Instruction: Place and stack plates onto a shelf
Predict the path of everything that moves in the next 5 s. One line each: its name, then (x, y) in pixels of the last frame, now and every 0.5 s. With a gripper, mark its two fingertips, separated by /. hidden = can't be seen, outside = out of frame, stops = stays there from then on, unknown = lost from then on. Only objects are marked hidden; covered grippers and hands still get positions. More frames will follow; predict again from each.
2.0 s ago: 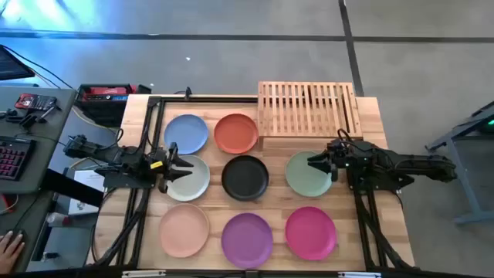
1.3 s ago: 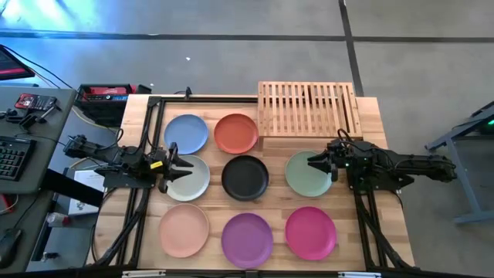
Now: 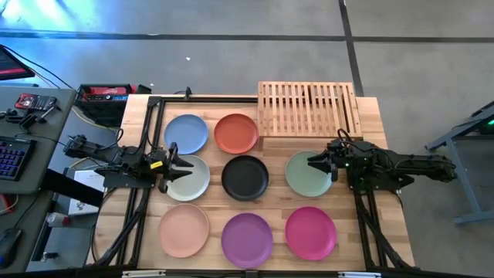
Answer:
robot's left gripper: (194, 167)/(193, 173) (194, 167)/(193, 173) (194, 167)/(193, 173) (194, 167)/(192, 172) (194, 165)/(193, 168) (194, 160)/(193, 163) (191, 150)/(191, 152) (173, 127)/(171, 130) (171, 117)/(170, 121) (182, 118)/(183, 123) (191, 132)/(192, 137)
robot's right gripper: (308, 163)/(307, 160) (308, 163)/(307, 160) (308, 163)/(307, 160) (308, 163)/(307, 160) (308, 163)/(307, 160) (308, 163)/(307, 159) (310, 157)/(309, 154) (325, 142)/(323, 138) (331, 131)/(331, 126) (316, 131)/(317, 126) (296, 154)/(298, 152)

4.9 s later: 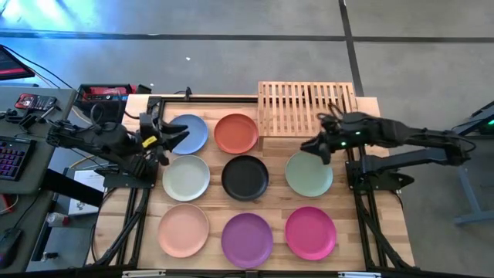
green plate: (309, 174) (309, 174) (309, 174) (307, 174) (308, 173) (309, 173) (309, 176) (302, 180) (293, 174) (282, 154) (279, 131)
robot's left gripper: (189, 128)/(191, 133) (196, 141)/(196, 146) (200, 146)/(201, 152) (204, 151)/(204, 157) stops
robot's right gripper: (299, 150)/(300, 147) (291, 174)/(293, 172) (290, 188)/(294, 185) (291, 192)/(295, 188) (293, 191)/(296, 188) (295, 190)/(297, 188) (294, 192)/(294, 192) (287, 191)/(287, 191) (272, 192)/(272, 192) (265, 181)/(265, 181) (280, 145)/(280, 145)

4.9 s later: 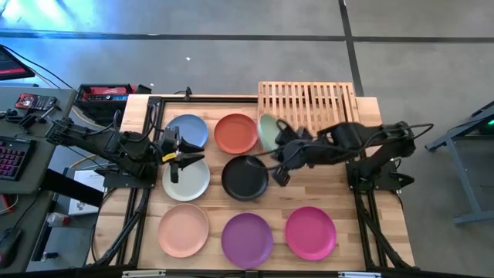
green plate: (273, 138) (300, 100) (317, 96) (327, 101) (332, 106) stops
robot's left gripper: (205, 150)/(205, 156) (204, 147)/(205, 153) (204, 146)/(205, 151) (204, 144)/(205, 150) (203, 143)/(205, 148) (203, 143)/(205, 148) (203, 143)/(204, 148) (198, 148)/(200, 152) (193, 147)/(197, 151) (195, 144)/(198, 147) (196, 144)/(200, 147)
robot's right gripper: (273, 153)/(273, 153) (293, 115)/(293, 115) (302, 107)/(302, 107) (313, 115)/(313, 115) (313, 119)/(313, 119) (311, 119)/(313, 118) (310, 122)/(314, 118) (303, 108)/(308, 105) (294, 94)/(299, 90) stops

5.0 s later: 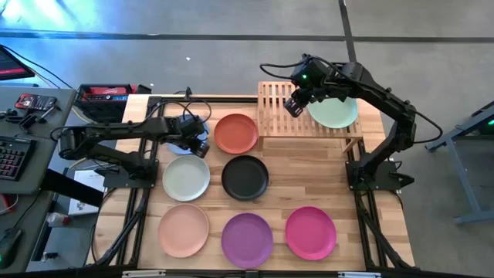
blue plate: (186, 134) (187, 134) (187, 134) (188, 132) (190, 130) (202, 130) (223, 132) (231, 137) (235, 143) stops
robot's left gripper: (196, 144)/(200, 147) (198, 146)/(202, 149) (198, 147)/(201, 150) (199, 148)/(199, 148) (202, 143)/(202, 143) (203, 148)/(203, 148) (216, 154)/(216, 154) (220, 160)/(220, 160) (220, 164)/(220, 164) stops
robot's right gripper: (293, 96)/(297, 92) (292, 96)/(297, 91) (292, 96)/(297, 92) (292, 96)/(297, 92) (291, 98)/(295, 94) (289, 103)/(293, 99) (284, 111)/(289, 109) (273, 129)/(279, 127) (261, 140)/(266, 138) stops

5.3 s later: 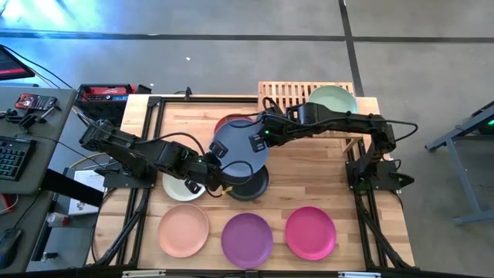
blue plate: (239, 149) (254, 144) (273, 130) (292, 118) (311, 105) (329, 97) (335, 99) (333, 101) stops
robot's left gripper: (221, 164)/(219, 166) (220, 162)/(218, 168) (218, 155)/(216, 161) (216, 139)/(215, 145) (214, 128)/(213, 134) (214, 127)/(214, 134) (214, 129)/(214, 135) (214, 129)/(214, 135) (214, 129)/(214, 135) (215, 140)/(215, 146) (219, 159)/(218, 165)
robot's right gripper: (266, 139)/(266, 139) (274, 139)/(274, 139) (295, 120)/(295, 120) (319, 92)/(319, 92) (334, 96)/(334, 96) (353, 107)/(353, 107) (354, 112)/(354, 112) (354, 111)/(355, 112) (351, 110)/(354, 113) (333, 99)/(335, 101) (318, 109)/(318, 110)

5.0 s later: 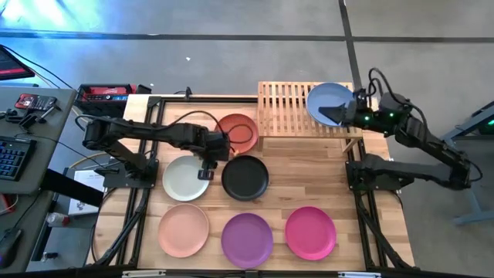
black plate: (245, 178) (245, 178) (245, 178) (245, 178) (240, 174) (232, 178) (230, 174) (233, 172) (235, 171) (237, 170) (242, 170)
robot's left gripper: (219, 159)/(218, 165) (223, 182)/(221, 187) (228, 186)/(225, 191) (227, 188)/(224, 193) (226, 189)/(226, 190) (219, 195)/(219, 195) (213, 190)/(213, 190) (213, 185)/(213, 185) (214, 182)/(214, 182) (216, 182)/(216, 182) (221, 181)/(221, 181)
robot's right gripper: (318, 109)/(318, 110) (299, 121)/(299, 122) (290, 125)/(289, 124) (289, 130)/(288, 129) (288, 131)/(287, 130) (277, 140)/(278, 139) (264, 152)/(265, 151) (259, 167)/(261, 167) (263, 170)/(266, 170) stops

